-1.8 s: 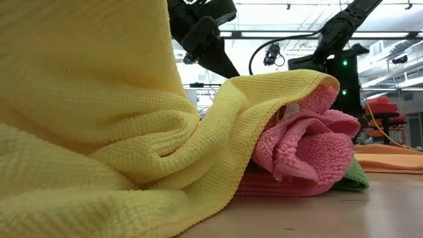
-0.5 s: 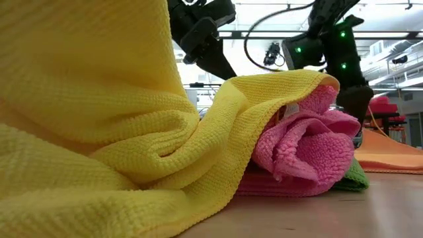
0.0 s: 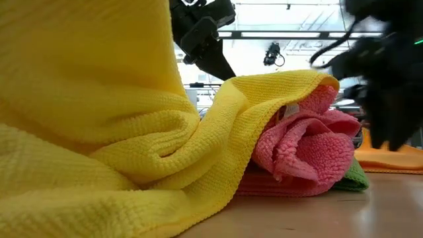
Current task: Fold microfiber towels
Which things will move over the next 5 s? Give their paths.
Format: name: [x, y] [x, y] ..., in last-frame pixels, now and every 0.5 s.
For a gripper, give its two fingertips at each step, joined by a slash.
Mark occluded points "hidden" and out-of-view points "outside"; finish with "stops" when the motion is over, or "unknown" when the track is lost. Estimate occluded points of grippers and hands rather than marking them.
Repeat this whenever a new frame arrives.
orange towel: [378, 154] [378, 154] [378, 154] [378, 153] [373, 139] [365, 131] [359, 131] [357, 130] [362, 132] [358, 141] [357, 140]
robot's left gripper: [239, 84]/[239, 84] [241, 81]/[242, 81] [244, 78]/[245, 78] [258, 71]/[258, 71] [284, 81]/[285, 83] [304, 82]/[312, 84] [319, 104]/[337, 110] [297, 127]/[306, 139] [295, 128]/[296, 131] [287, 128]/[287, 128] [287, 128]/[287, 129]
robot's right gripper: [394, 150]/[378, 147] outside/[421, 155] outside outside [379, 118]/[378, 118] [356, 108]/[356, 108] [349, 107]/[349, 107] [347, 106]/[347, 106] [355, 109]/[355, 109] [390, 143]/[381, 139] [392, 136]/[391, 136]

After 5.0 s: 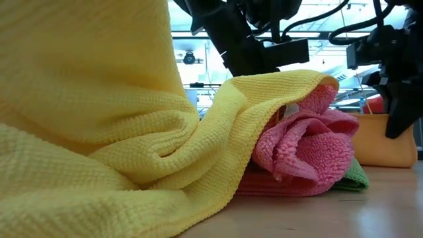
orange towel: [357, 140] [350, 91] [325, 78] [314, 67] [327, 77] [297, 111] [287, 120] [280, 98] [282, 124] [288, 136] [296, 132]
robot's left gripper: [287, 128]/[287, 129] [292, 50]/[292, 50] outside [273, 6]/[273, 6] outside [252, 78]/[253, 78] [250, 74]/[250, 73] [247, 46]/[248, 46] [246, 48]/[246, 48] [245, 97]/[246, 97] [247, 106]/[247, 106]
robot's right gripper: [392, 136]/[391, 136] [416, 44]/[415, 44] outside [365, 2]/[365, 2] outside [331, 75]/[331, 74] [323, 82]/[322, 82] [308, 54]/[308, 53] [300, 62]/[299, 62] [327, 99]/[326, 99] [342, 113]/[341, 112]

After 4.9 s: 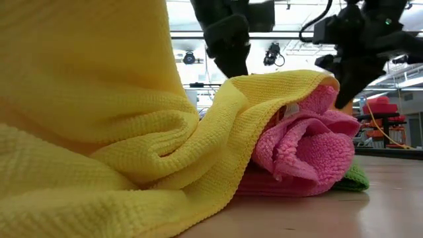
orange towel: [297, 130] [292, 138] [286, 146] [281, 151] stops
robot's left gripper: [250, 97]/[250, 97] [250, 117]/[250, 117] [237, 125]/[237, 125] [235, 127]/[236, 128] [234, 133]/[234, 133] [232, 139]/[233, 139] [232, 139]/[235, 142] [233, 126]/[235, 132] [238, 131]/[237, 135] [245, 132]/[245, 135] [248, 133]/[247, 136]
robot's right gripper: [339, 107]/[338, 107] [361, 122]/[359, 122] [317, 124]/[316, 123] [308, 125]/[308, 125] [301, 126]/[301, 126] [304, 140]/[303, 139] [305, 140]/[304, 137] [308, 127]/[306, 123] [309, 132]/[306, 129] [317, 141]/[315, 137] [328, 161]/[326, 159]

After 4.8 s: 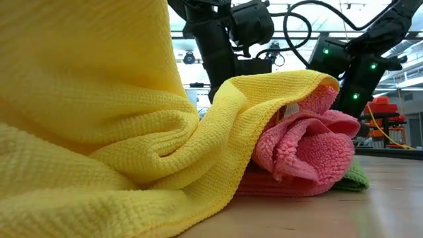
orange towel: [280, 153] [283, 153] [285, 152] [288, 152] [283, 153] [280, 153] [280, 153] [280, 153] [280, 153] [302, 153] [338, 153]
robot's left gripper: [246, 133]/[246, 136] [250, 133]/[249, 136] [244, 135]/[243, 138] [233, 138]/[229, 141] [211, 141]/[204, 144] [209, 141]/[203, 144] [210, 140]/[205, 143] [213, 140]/[208, 143] [213, 140]/[209, 143] [214, 140]/[210, 143] [258, 126]/[256, 129]
robot's right gripper: [323, 158]/[321, 154] [339, 141]/[333, 140] [326, 131]/[317, 126] [298, 140]/[287, 136] [295, 163]/[290, 160] [293, 135]/[296, 135] [324, 146]/[312, 138] [327, 158]/[313, 147] [326, 161]/[313, 150] [319, 160]/[315, 157] [352, 152]/[351, 152]

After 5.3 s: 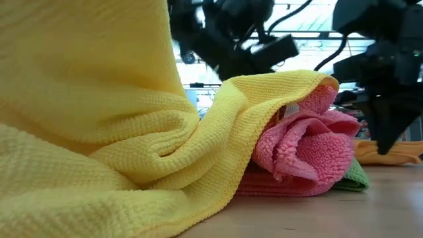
orange towel: [360, 153] [363, 146] [366, 139] [359, 142] [346, 150] [343, 152] [340, 149] [336, 142] [323, 148] [317, 151] [317, 151]
yellow towel: [119, 129] [118, 129] [117, 129] [108, 130] [105, 131] [105, 133] stops
pink towel: [296, 147] [295, 147] [293, 147] [282, 148] [275, 148] [270, 149] [269, 149] [268, 149] [268, 149] [267, 149] [263, 150]
green towel: [342, 175] [342, 175] [341, 175] [338, 177] [333, 175] [327, 172] [324, 172] [323, 171] [323, 171] [319, 172] [311, 172]
robot's left gripper: [298, 122]/[299, 123] [314, 130]/[315, 130] [321, 158]/[322, 158] [331, 161]/[331, 162] [321, 164]/[321, 164] [298, 152]/[299, 153] [289, 154]/[290, 156] [291, 157]/[292, 158] [291, 158]/[291, 159] [280, 154]/[280, 155] [271, 134]/[271, 134]
robot's right gripper: [380, 152]/[379, 152] [383, 151]/[382, 151] [373, 135]/[372, 135] [355, 127]/[354, 127] [333, 147]/[332, 147] [333, 149]/[333, 148] [333, 148]/[332, 148] [319, 124]/[318, 124] [300, 130]/[299, 130] [305, 144]/[305, 144] [306, 141]/[305, 141]

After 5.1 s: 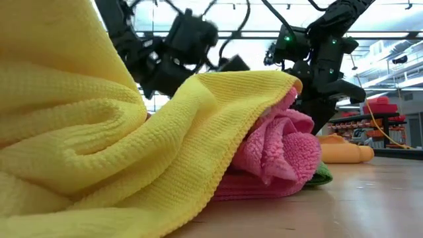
orange towel: [317, 151] [319, 151] [315, 147] [306, 145] [308, 151] [309, 151] [311, 151] [313, 151] stops
robot's left gripper: [268, 128]/[269, 129] [279, 154]/[280, 155] [276, 159]/[277, 159] [276, 160]/[276, 160] [275, 161]/[275, 162] [263, 146]/[263, 147] [277, 121]/[278, 122] [278, 139]/[278, 140] [274, 142]/[274, 142] [271, 146]/[272, 147] [271, 147]/[272, 148]
robot's right gripper: [306, 141]/[305, 141] [307, 141]/[307, 141] [301, 127]/[300, 127] [284, 124]/[284, 124] [288, 155]/[287, 155] [289, 156]/[284, 155] [289, 156]/[283, 155] [288, 151]/[282, 150] [288, 126]/[283, 126] [280, 129]/[277, 130] [297, 158]/[295, 157]

